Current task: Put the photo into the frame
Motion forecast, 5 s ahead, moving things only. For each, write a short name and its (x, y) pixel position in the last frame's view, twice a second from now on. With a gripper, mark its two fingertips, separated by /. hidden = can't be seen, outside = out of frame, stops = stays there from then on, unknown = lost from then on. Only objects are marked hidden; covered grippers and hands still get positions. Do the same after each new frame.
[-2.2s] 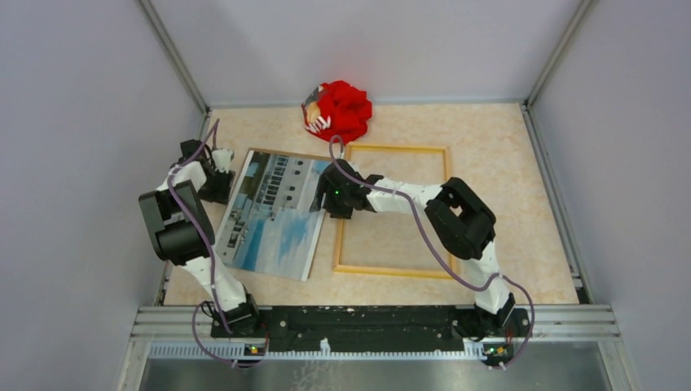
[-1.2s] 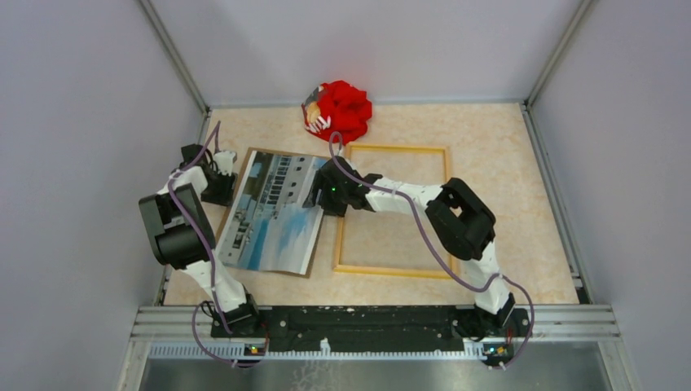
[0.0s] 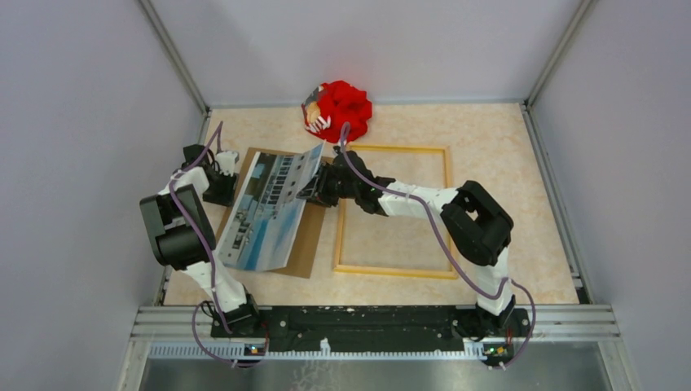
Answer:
printed photo: (270, 211) (291, 203) (410, 135) (453, 162) (444, 186) (416, 199) (405, 205) stops
robot's right gripper: (298, 195)/(303, 198) (324, 192)/(324, 192) (427, 136)/(427, 136) (467, 146)/(467, 146) (423, 166)/(423, 166) (376, 181)/(376, 181) (367, 188)/(367, 188) (373, 187)/(373, 187) (378, 186)/(378, 187) (378, 185)/(379, 186) (366, 187)/(387, 194)

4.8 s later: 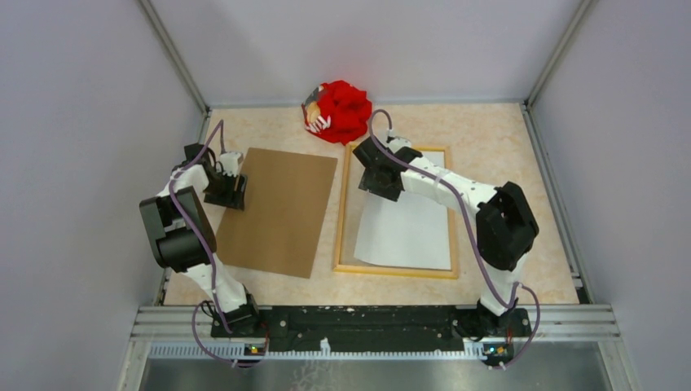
brown backing board: (276, 212) (276, 212) (276, 212) (276, 212) (277, 212) (278, 212) (269, 209) (256, 198) (257, 178) (266, 183) (274, 198)
robot's left gripper: (226, 204)/(244, 208) (226, 205)/(244, 209) (227, 205)/(245, 209) (205, 184)/(224, 188) (208, 196)/(226, 199) (216, 197)/(233, 199) (212, 192)/(229, 195) (214, 184)/(231, 188) (218, 182)/(234, 187) (243, 197)/(258, 201) (243, 197)/(258, 201)
robot's right gripper: (369, 188)/(386, 194) (360, 187)/(386, 195) (358, 189)/(384, 197) (306, 195)/(333, 200) (305, 206)/(331, 212) (304, 204)/(329, 212) (301, 202)/(317, 213) (272, 182)/(278, 191) (260, 169)/(265, 178) (263, 170)/(269, 178) (284, 180)/(290, 184)

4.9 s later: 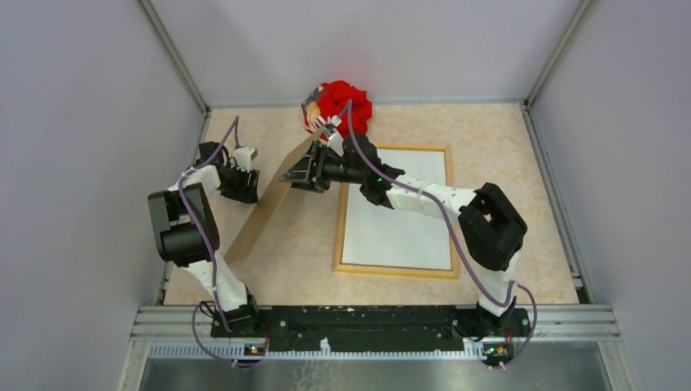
brown backing board: (273, 198) (284, 193) (319, 151) (329, 135) (326, 129) (324, 133) (323, 133) (326, 148) (327, 168) (329, 169) (341, 162)
robot's left gripper: (243, 197)/(258, 201) (239, 193)/(258, 198) (271, 152)/(290, 173) (278, 170)/(289, 204) (286, 170)/(295, 200) (282, 156)/(287, 166) (285, 158)/(285, 158) (285, 157)/(285, 157) (289, 175)/(289, 175) stops
robot's right gripper: (281, 178)/(288, 183) (307, 192)/(308, 192) (346, 149)/(346, 149) (358, 125)/(358, 126) (362, 122)/(362, 122) (363, 126)/(363, 126) (364, 137)/(374, 148) (395, 172)/(408, 155) (362, 201)/(368, 169) (363, 191)/(367, 166) (365, 173)/(365, 172)

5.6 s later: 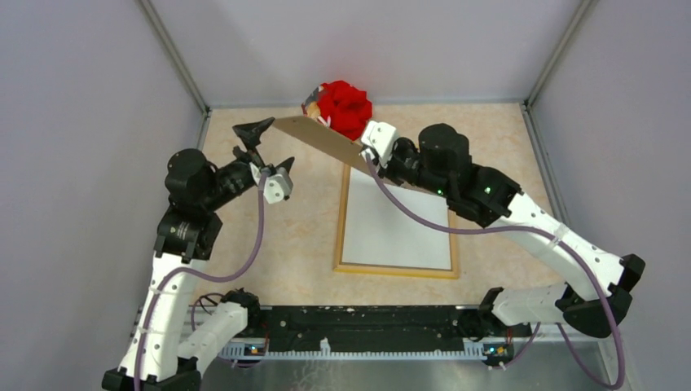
brown backing board: (354, 154) (431, 103) (434, 170) (417, 192) (408, 193) (401, 194) (400, 195) (399, 196) (397, 198) (397, 202) (397, 205)
robot's left gripper: (275, 119)/(293, 156) (280, 115)/(301, 148) (304, 153)/(320, 172) (309, 174)/(324, 190) (309, 177)/(323, 191) (308, 179)/(322, 194) stops
robot's right gripper: (369, 154)/(369, 153) (444, 85)/(444, 85) (462, 132)/(462, 132) (449, 158)/(450, 158) (440, 160)/(441, 160) (437, 167)/(437, 167) (436, 168)/(436, 168) (434, 169)/(434, 169) (433, 175)/(433, 175) (433, 179)/(433, 180) (432, 184)/(445, 194)

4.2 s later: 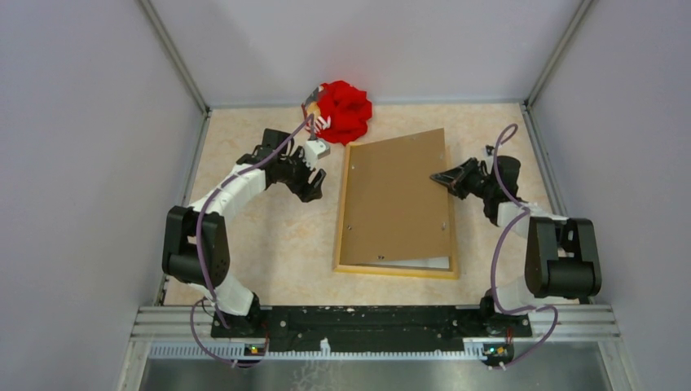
robot's left gripper: (309, 180)/(321, 196) (309, 182)/(321, 197) (309, 184)/(321, 199) (308, 186)/(320, 202) (310, 188)/(323, 203) (327, 205)/(338, 215) (335, 217)/(341, 221) stops
robot's right gripper: (433, 176)/(433, 176) (433, 182)/(437, 188) (430, 182)/(445, 191) (425, 183)/(449, 193) (425, 177)/(450, 184) (374, 198)/(384, 200) (353, 216)/(361, 217) (346, 224)/(354, 224) (345, 228)/(349, 228) (343, 229)/(347, 229) (351, 218)/(353, 219)

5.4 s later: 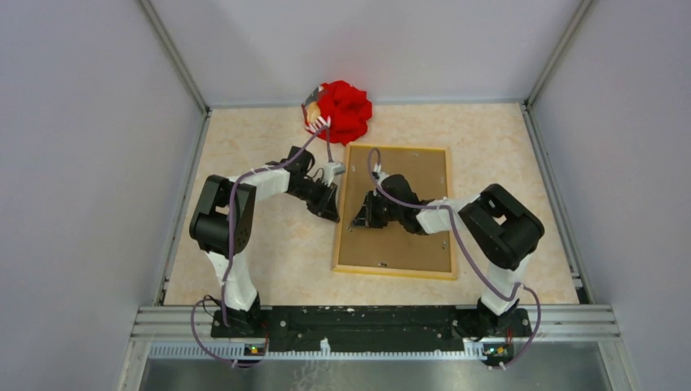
robot's left gripper: (337, 219)/(339, 220) (337, 219)/(339, 220) (337, 219)/(339, 220) (337, 219)/(339, 220) (337, 219)/(339, 220) (337, 219)/(339, 220) (337, 218)/(338, 219) (334, 216)/(335, 217) (335, 202)/(339, 205) stops
robot's right gripper: (352, 223)/(352, 223) (349, 225)/(349, 225) (348, 227)/(348, 227) (348, 229)/(348, 229) (346, 228)/(346, 228) (345, 226)/(345, 226) (343, 225)/(343, 225) (341, 209)/(344, 210) (348, 229)/(350, 229) (343, 229)/(344, 229) (338, 225)/(339, 225)

